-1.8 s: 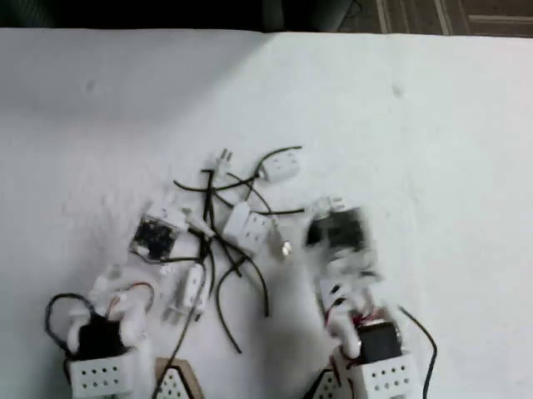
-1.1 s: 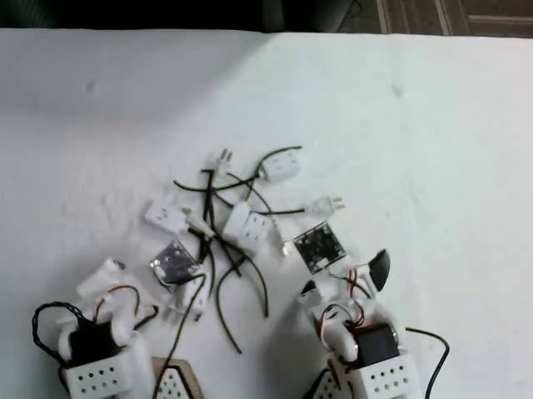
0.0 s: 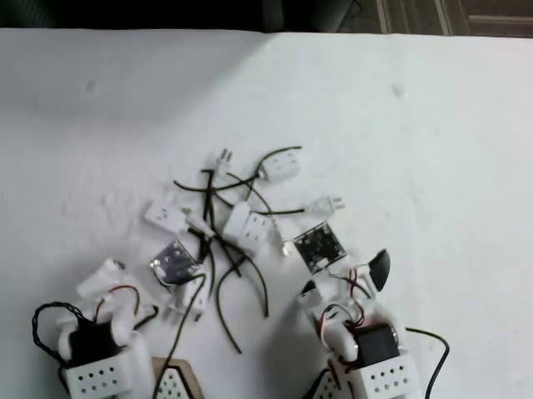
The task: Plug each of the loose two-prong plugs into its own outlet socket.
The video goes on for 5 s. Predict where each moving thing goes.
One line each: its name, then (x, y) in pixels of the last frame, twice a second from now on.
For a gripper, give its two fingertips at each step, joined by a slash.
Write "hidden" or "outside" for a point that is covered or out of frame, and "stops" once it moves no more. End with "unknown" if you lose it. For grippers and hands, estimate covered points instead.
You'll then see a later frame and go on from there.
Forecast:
left gripper: (157, 311)/(122, 266) (164, 289)/(119, 254) (176, 264)/(123, 254) (169, 256)/(127, 257) (146, 268)/(128, 263) (140, 270)/(127, 266) (139, 271)/(126, 266) (136, 272)/(124, 267) (122, 274)/(110, 272) stops
right gripper: (308, 283)/(385, 249) (308, 283)/(385, 249) (338, 272)/(423, 259) (357, 265)/(446, 266) (358, 267)/(448, 267) (357, 268)/(436, 264) (357, 268)/(411, 255) (358, 270)/(396, 252) (325, 259)/(358, 237) (301, 228)/(324, 206) (304, 220)/(319, 198)

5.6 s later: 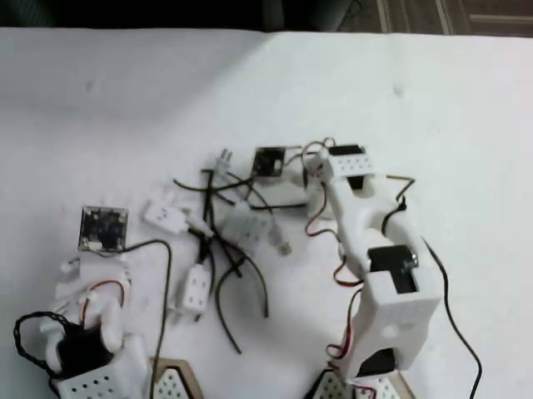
white two-prong plug with black cord: (316, 204) (317, 218) (318, 232) (314, 234) (314, 235) (316, 235) (316, 235) (320, 228) (330, 226) (339, 215) (345, 206)
white two-prong plug with black cord: (222, 168) (228, 168) (234, 168) stops
left gripper: (118, 274)/(107, 273) (118, 274)/(107, 273) (118, 274)/(107, 273) (118, 274)/(107, 273) (118, 274)/(107, 273) (120, 274)/(108, 272) (122, 273)/(110, 270) (123, 273)/(110, 270) (123, 273)/(111, 270) (124, 247)/(106, 242) (140, 230)/(115, 215)
right gripper: (315, 219)/(321, 196) (317, 229)/(325, 209) (320, 239)/(328, 222) (317, 242)/(326, 228) (317, 243)/(327, 230) (319, 244)/(329, 231) (319, 244)/(330, 231) (323, 237)/(332, 223) (334, 236)/(343, 221) (343, 230)/(354, 218) (348, 224)/(361, 214)

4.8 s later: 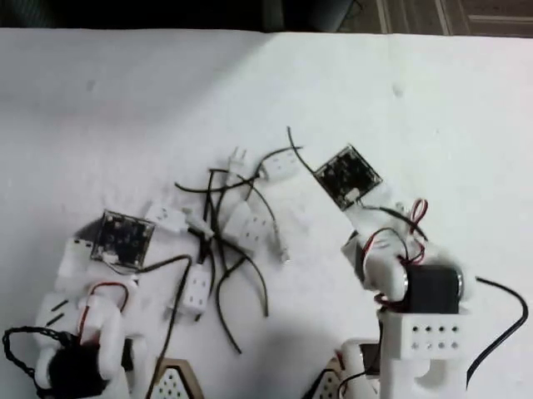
white two-prong plug with black cord: (343, 206) (348, 206) (362, 207) (376, 208) (378, 209) (378, 209) (378, 209) (379, 208) stops
white two-prong plug with black cord: (234, 170) (234, 170) hidden hidden hidden hidden hidden hidden hidden (198, 167) hidden
white outlet socket with black cord: (252, 235) (252, 235) (252, 235) (252, 235) (252, 235) (249, 236) (247, 244) (248, 251) (248, 251) (248, 251) (245, 247)
left gripper: (125, 229)/(102, 220) (162, 233)/(135, 206) (206, 237)/(183, 212) (249, 240)/(230, 218) (259, 239)/(237, 217) (254, 243)/(230, 215) (250, 257)/(226, 221) (237, 259)/(218, 225) (217, 253)/(203, 225) (241, 266)/(220, 231) (252, 261)/(233, 227)
right gripper: (347, 224)/(360, 214) (350, 224)/(363, 214) (359, 220)/(374, 214) (368, 216)/(386, 214) (369, 217)/(387, 215) (369, 217)/(387, 215) (369, 217)/(387, 215) (369, 214)/(388, 213) (371, 209)/(389, 209) stops

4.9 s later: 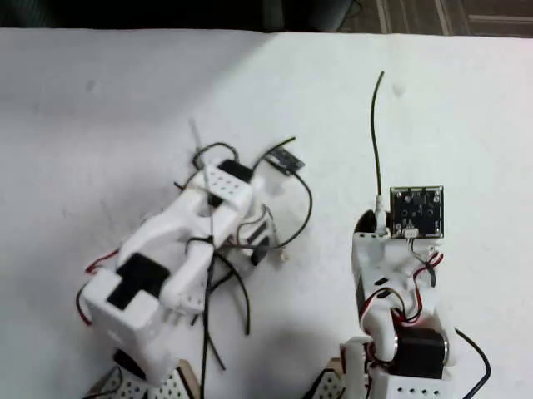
white two-prong plug with black cord: (380, 204) (380, 204) (380, 204) (380, 204) (380, 204) (323, 208) (265, 212) (226, 234) (218, 239) (220, 243) (232, 248)
white outlet socket with black cord: (247, 249) (236, 240) (239, 237) (251, 241) stops
left gripper: (254, 263)/(233, 226) (245, 252)/(233, 230) (253, 252)/(234, 226) (255, 258)/(227, 223) (201, 229)/(185, 204) (167, 234)/(149, 217) (133, 240)/(112, 230) (166, 242)/(148, 228) (212, 233)/(196, 218) (214, 233)/(202, 218) (219, 216)/(208, 206)
right gripper: (371, 209)/(389, 209) (371, 209)/(389, 209) (371, 209)/(389, 209) (371, 209)/(389, 209) (371, 209)/(389, 209) (313, 212)/(330, 208) (256, 214)/(270, 206) (220, 242)/(233, 231) (216, 252)/(228, 241) (215, 254)/(229, 242) (218, 254)/(233, 238)

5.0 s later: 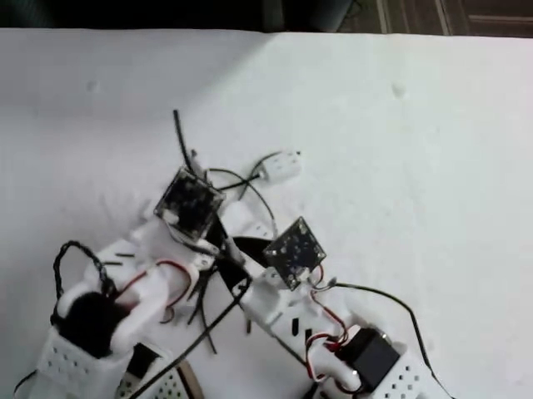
white two-prong plug with black cord: (232, 248) (231, 250) (222, 257) (228, 260) (241, 232) (252, 212) (257, 208) (260, 207) (260, 210) (256, 215) (252, 219)
left gripper: (219, 216)/(208, 206) (218, 233)/(207, 224) (207, 227)/(195, 220) (214, 233)/(200, 227) (165, 230)/(149, 228) (134, 235)/(118, 234) (132, 245)/(117, 241) stops
right gripper: (218, 254)/(233, 238) (217, 255)/(231, 240) (206, 269)/(225, 248) (210, 275)/(230, 248) (228, 243)/(246, 226) (242, 220)/(259, 211) (247, 213)/(265, 206) (250, 212)/(268, 206) (251, 217)/(269, 210) (249, 222)/(265, 214) (247, 228)/(262, 219)

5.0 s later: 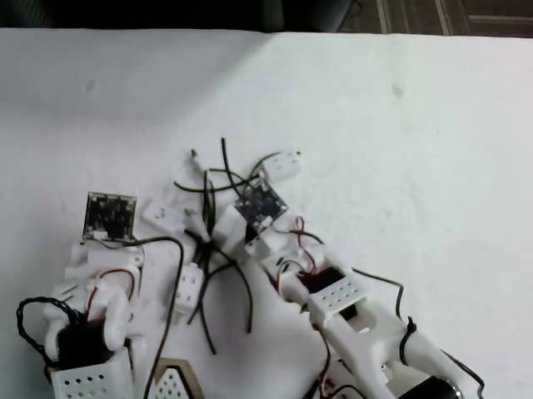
white two-prong plug with black cord: (252, 219) (258, 217) (265, 214) (280, 219) (289, 229) (291, 233) (289, 230) (288, 228) stops
white outlet socket with black cord: (252, 243) (257, 245) (261, 248) (265, 248) (267, 257) (267, 264) (266, 266) (266, 268) (263, 273) stops
right gripper: (247, 228)/(262, 219) (254, 226)/(269, 217) (261, 224)/(277, 216) (272, 228)/(288, 221) (279, 236)/(297, 232) (278, 243)/(301, 236) (274, 249)/(303, 234) (270, 254)/(306, 232) (270, 257)/(309, 232) (287, 264)/(321, 239) (285, 268)/(315, 244)

